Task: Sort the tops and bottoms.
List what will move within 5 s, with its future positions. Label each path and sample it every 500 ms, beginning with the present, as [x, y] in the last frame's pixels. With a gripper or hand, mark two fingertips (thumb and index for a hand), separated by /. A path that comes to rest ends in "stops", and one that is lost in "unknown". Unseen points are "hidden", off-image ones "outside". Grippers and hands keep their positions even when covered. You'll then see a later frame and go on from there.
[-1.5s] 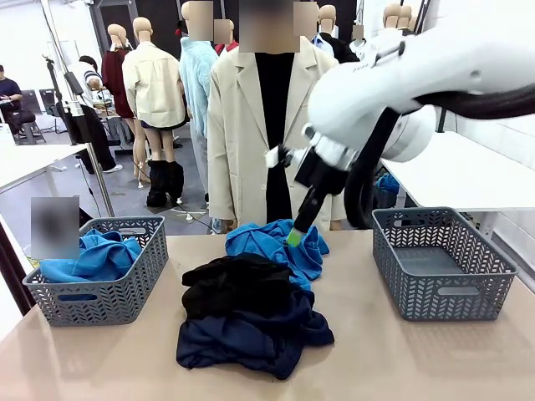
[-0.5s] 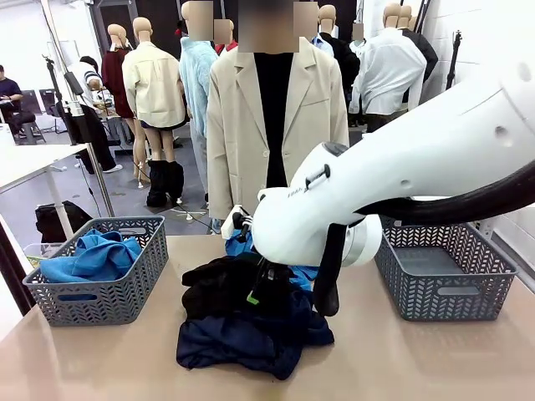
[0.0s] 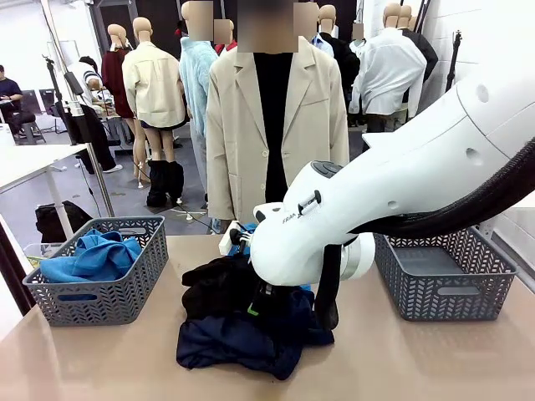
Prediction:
black garment: [239, 286] [240, 285] [241, 285] [250, 271] [282, 211] [305, 114] [295, 67] [296, 70] [297, 71] [297, 71] [307, 71]
right gripper: [252, 316]/[252, 289] [251, 304]/[251, 287] [250, 291]/[250, 285] [260, 260]/[260, 256] [286, 166]/[286, 162] [301, 55]/[300, 53] outside outside outside outside outside
hand on the right: outside outside outside [329, 235]/[334, 242] [330, 235]/[334, 242] [330, 235]/[334, 242] [341, 226]/[346, 232] [394, 180]/[405, 182] [414, 158]/[427, 162] [412, 152]/[423, 161] [417, 151]/[428, 160]
hand on the left: [231, 231]/[227, 239] [230, 231]/[226, 239] [229, 231]/[225, 239] [229, 231]/[225, 239] [229, 231]/[225, 239] [229, 231]/[225, 239] [229, 232]/[224, 239] [227, 232]/[222, 240] [224, 232]/[219, 240] [220, 232]/[215, 240] [226, 231]/[221, 239]

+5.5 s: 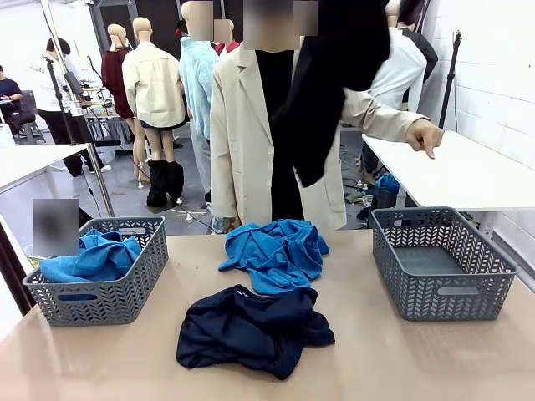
black garment: [333, 71] [428, 90] [462, 145] [465, 194] [451, 226] [438, 241] [439, 253] stops
right gripper: outside outside [471, 83]/[468, 80] [467, 142]/[465, 139] [447, 184]/[445, 181] [429, 208]/[427, 204] [424, 234]/[422, 230] [424, 250]/[414, 239] [419, 234]/[405, 220] [420, 222]/[404, 207] [425, 213]/[409, 199]

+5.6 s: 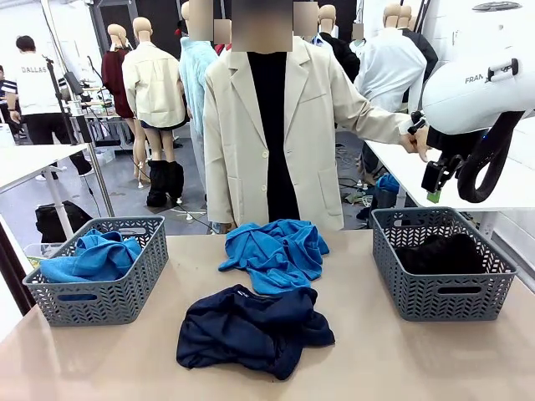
right gripper: [431, 201]/[415, 189] [444, 196]/[426, 184] outside outside outside outside outside outside outside outside outside
left gripper: outside outside outside [47, 145]/[24, 146] [138, 167]/[104, 167] [153, 177]/[120, 176] [172, 181]/[144, 179] [229, 211]/[210, 206] [243, 229]/[227, 221] [248, 238]/[233, 230] [252, 238]/[238, 231]
hand on the right: [415, 152]/[426, 161] [389, 188]/[395, 200] [356, 221]/[361, 231] [337, 231]/[343, 238] stops

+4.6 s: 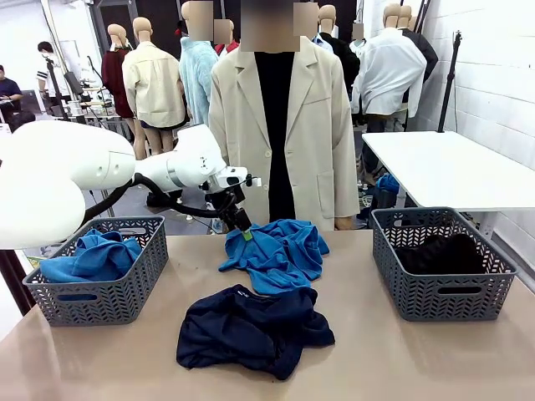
bright blue garment: [277, 254] [277, 254] [278, 254] [280, 250] [266, 219] [252, 168] [270, 129] [261, 143] [257, 154] stops
left gripper: [249, 240]/[234, 231] [253, 238]/[240, 231] [253, 239]/[249, 236] [258, 222]/[253, 220] [253, 168]/[249, 167] [244, 91]/[240, 91] [243, 26]/[239, 26] [244, 23]/[240, 23] [244, 28]/[240, 28] stops
hand on the right: [337, 231]/[344, 238] [337, 231]/[344, 238] [337, 231]/[344, 238] [337, 231]/[344, 238] [337, 231]/[343, 238] [336, 231]/[342, 238] [335, 231]/[341, 238] [333, 230]/[339, 238] [328, 229]/[333, 236] [320, 227]/[324, 234] [326, 229]/[331, 236]
hand on the left: [233, 231]/[229, 239] [233, 231]/[229, 239] [233, 231]/[229, 239] [233, 231]/[229, 239] [233, 231]/[229, 239] [234, 231]/[229, 239] [235, 231]/[231, 239] [205, 231]/[197, 236] [163, 210]/[152, 213] [117, 175]/[105, 177] [130, 176]/[117, 181]

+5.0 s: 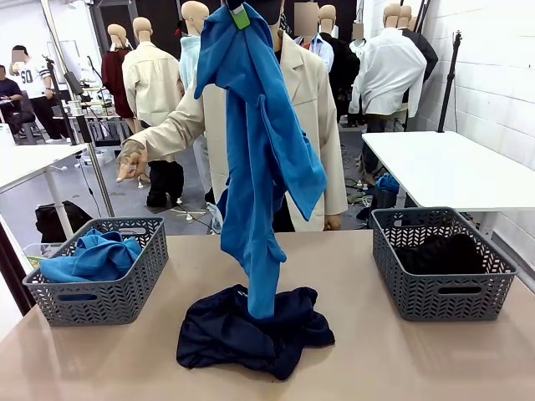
bright blue garment: [260, 153] [259, 152] [203, 114] [139, 117] [75, 134] [70, 164] [69, 178] [79, 208] [90, 238] stops
left gripper: [244, 28]/[240, 28] [240, 26]/[236, 26] outside outside [43, 16]/[39, 17] [39, 62]/[35, 63] [38, 83]/[34, 84] [60, 141]/[56, 141] [81, 199]/[77, 199] [76, 176]/[61, 177] [67, 143]/[40, 146]
hand on the right: [326, 229]/[331, 236] [338, 230]/[344, 237] stops
hand on the left: [130, 176]/[117, 181] [136, 164]/[125, 170] [134, 152]/[124, 158] [136, 148]/[126, 154] [140, 146]/[130, 151] [136, 150]/[125, 155] [133, 152]/[123, 158] stops

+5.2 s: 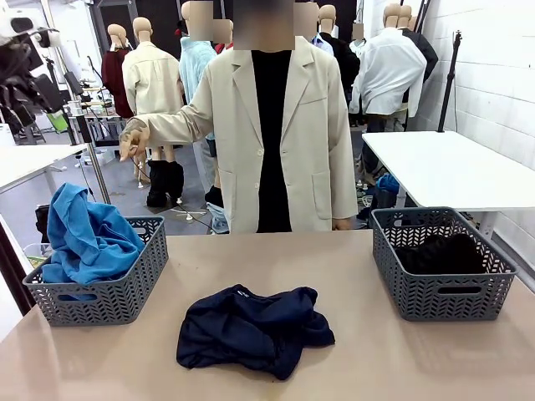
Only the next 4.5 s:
right gripper: outside outside outside [405, 188]/[403, 175] [354, 226]/[355, 209] [304, 263]/[307, 243] [291, 275]/[296, 254] [275, 328]/[277, 301] [269, 346]/[270, 318] [267, 346]/[268, 330]
left gripper: [64, 129]/[31, 134] [69, 139]/[37, 140] stops
hand on the left: [131, 155]/[121, 160] [135, 160]/[125, 165] [189, 220]/[186, 231] [226, 231]/[222, 238] stops

